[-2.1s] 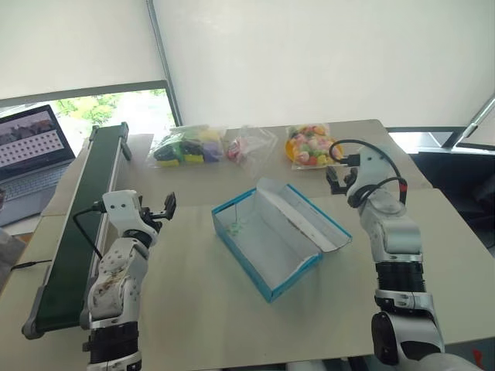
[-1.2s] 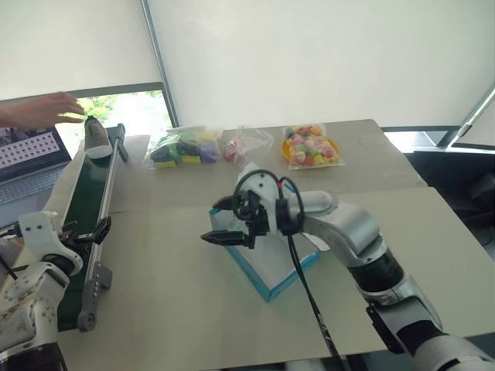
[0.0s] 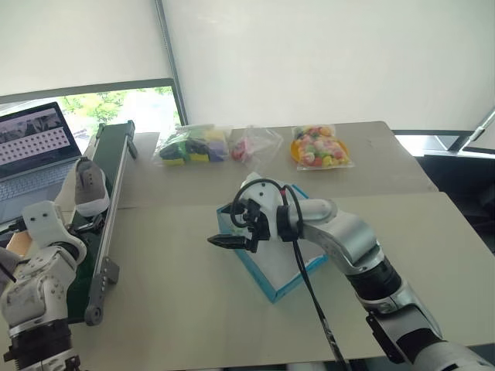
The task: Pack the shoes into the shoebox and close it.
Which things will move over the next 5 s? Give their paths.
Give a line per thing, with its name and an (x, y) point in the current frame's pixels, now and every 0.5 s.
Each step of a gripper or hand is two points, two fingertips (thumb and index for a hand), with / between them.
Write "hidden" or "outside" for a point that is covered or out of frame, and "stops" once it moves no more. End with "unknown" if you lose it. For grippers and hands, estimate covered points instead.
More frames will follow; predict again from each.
grey shoe with white sole: (91, 188) (89, 207) (102, 174) (176, 150) (221, 149) (221, 150) (221, 152) (227, 152) (231, 148) (230, 144) (243, 150)
left gripper: (63, 222)/(102, 217) (76, 228)/(107, 226) (92, 200)/(118, 195) (162, 180)/(184, 178) (204, 179)/(223, 181) (204, 180)/(223, 181) (204, 181)/(223, 182) (209, 181)/(227, 182) (213, 179)/(232, 181) (212, 179)/(237, 181) (212, 189)/(240, 195)
right gripper: (207, 240)/(220, 211) (209, 231)/(222, 202) (209, 216)/(225, 191) (221, 167)/(238, 158) (233, 138)/(248, 138) (236, 137)/(249, 137) (238, 138)/(248, 136) (239, 139)/(252, 138) (231, 145)/(243, 145) (232, 144)/(245, 145) (244, 149)/(255, 148)

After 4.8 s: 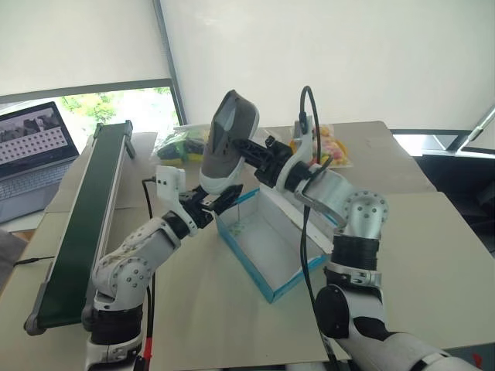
grey shoe with white sole: (228, 143) (265, 160) (284, 233) (281, 230) (271, 233) stops
grey shoe with white sole: hidden hidden hidden hidden (12, 192) (55, 143) (105, 140) (110, 156) (103, 178) (116, 182) (142, 173)
left gripper: (212, 182)/(243, 185) (212, 201)/(237, 209) (217, 214)/(241, 230) (216, 214)/(240, 230) (175, 206)/(203, 215) (73, 219)/(110, 211) (71, 222)/(108, 214) (71, 226)/(108, 219) (70, 230)/(108, 225) (89, 219)/(124, 214) (121, 201)/(151, 196)
right gripper: (233, 143)/(245, 145) (261, 157)/(271, 154) (283, 227)/(291, 218) (273, 217)/(284, 208) (248, 197)/(263, 183) (214, 225)/(232, 200) (210, 226)/(227, 199) (212, 232)/(227, 204) (216, 243)/(230, 214) (215, 233)/(231, 207) (214, 212)/(232, 193)
human hand: outside outside outside outside outside (53, 154)/(62, 142) (69, 138)/(76, 129) outside outside outside outside

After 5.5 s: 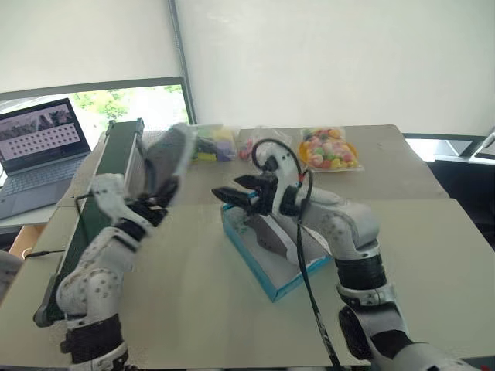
grey shoe with white sole: (168, 164) (214, 180) (222, 154) (230, 120) (254, 188) (268, 253) (266, 255) (274, 259) stops
left gripper: (153, 183)/(177, 178) (203, 193)/(223, 194) (203, 201)/(225, 205) (201, 211)/(225, 218) (206, 225)/(230, 238) (213, 224)/(238, 238) (213, 224)/(237, 237) (214, 221)/(236, 235) (217, 218)/(238, 233) stops
right gripper: (212, 191)/(234, 179) (219, 164)/(233, 164) (231, 136)/(243, 137) (242, 105)/(254, 105) (255, 170)/(266, 166) (260, 234)/(269, 223) (249, 228)/(259, 213) (287, 212)/(299, 205) (325, 242)/(334, 239) (319, 257)/(328, 255) (340, 259)/(352, 258)

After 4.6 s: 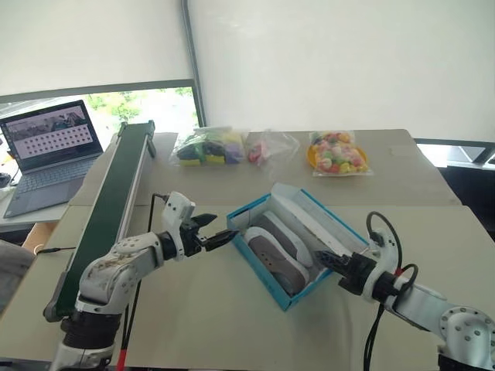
blue shoebox: (294, 244) (288, 243) (295, 243) (293, 242) (291, 239) (289, 238) (290, 238) (290, 230) (306, 220) (309, 219) (312, 220)
grey shoe with white sole: (284, 239) (278, 237) (286, 238) (284, 237) (281, 234) (278, 233) (279, 233) (281, 226) (295, 217) (296, 216) (299, 217)
grey shoe with white sole: (276, 260) (271, 258) (278, 260) (276, 258) (274, 255) (271, 254) (272, 254) (264, 236) (271, 218) (274, 218) (277, 219)
right gripper: (315, 254)/(324, 253) (346, 260)/(359, 259) (322, 259)/(323, 246) (323, 294)/(321, 264) (333, 309)/(323, 283) (330, 305)/(317, 280) (322, 286)/(313, 264) (294, 271)/(291, 254) (292, 256)/(290, 242) (290, 247)/(292, 224) (289, 288)/(299, 282)

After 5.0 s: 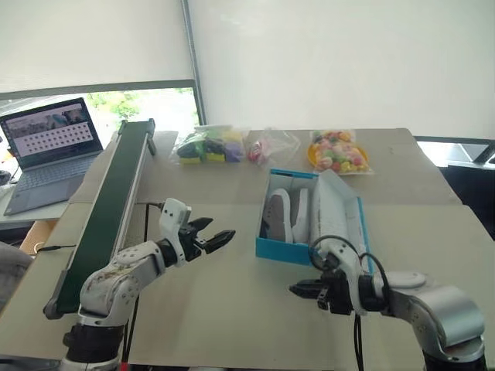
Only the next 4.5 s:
blue shoebox: (312, 220) (306, 219) (305, 217) (279, 215) (261, 214) (269, 214) (274, 211) (273, 193) (254, 198) (258, 208)
grey shoe with white sole: (299, 217) (293, 217) (290, 216) (266, 216) (249, 216) (257, 216) (254, 213) (254, 206) hidden hidden
grey shoe with white sole: (277, 219) (271, 219) (268, 219) (246, 219) (229, 220) (237, 220) (236, 218) (236, 212) hidden hidden
left gripper: (213, 220)/(236, 230) (215, 216)/(237, 228) (218, 214)/(239, 226) (216, 214)/(238, 227) (213, 213)/(234, 226) (210, 214)/(232, 227) (210, 215)/(232, 227) (211, 213)/(233, 225) (207, 213)/(230, 225) (198, 216)/(223, 225)
right gripper: (289, 288)/(299, 282) (311, 294)/(319, 291) (344, 273)/(358, 269) (320, 263)/(340, 256) (299, 260)/(318, 253) (291, 267)/(305, 260) (309, 240)/(326, 233) (312, 211)/(333, 198) (240, 176)/(252, 178) (233, 192)/(243, 173)

